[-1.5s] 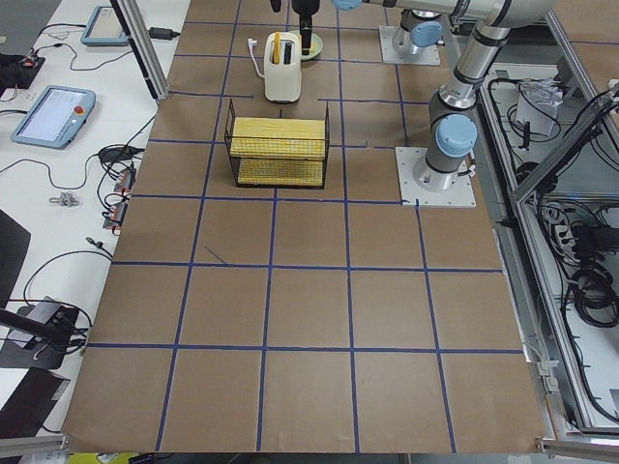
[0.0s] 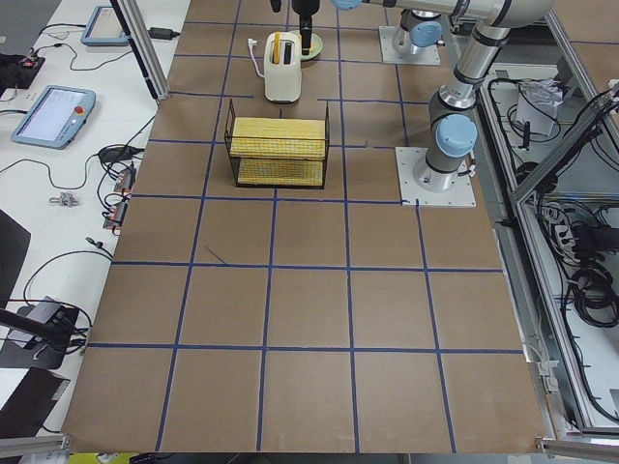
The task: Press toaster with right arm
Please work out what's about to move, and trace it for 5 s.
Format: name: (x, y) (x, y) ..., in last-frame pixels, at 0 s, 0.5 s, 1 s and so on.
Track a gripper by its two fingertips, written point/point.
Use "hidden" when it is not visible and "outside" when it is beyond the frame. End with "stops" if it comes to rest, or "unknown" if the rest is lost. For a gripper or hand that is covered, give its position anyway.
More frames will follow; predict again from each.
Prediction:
left gripper: outside outside outside outside (285, 27)/(287, 27) (284, 30)/(286, 30) (283, 34)/(285, 34) (281, 38)/(283, 38) stops

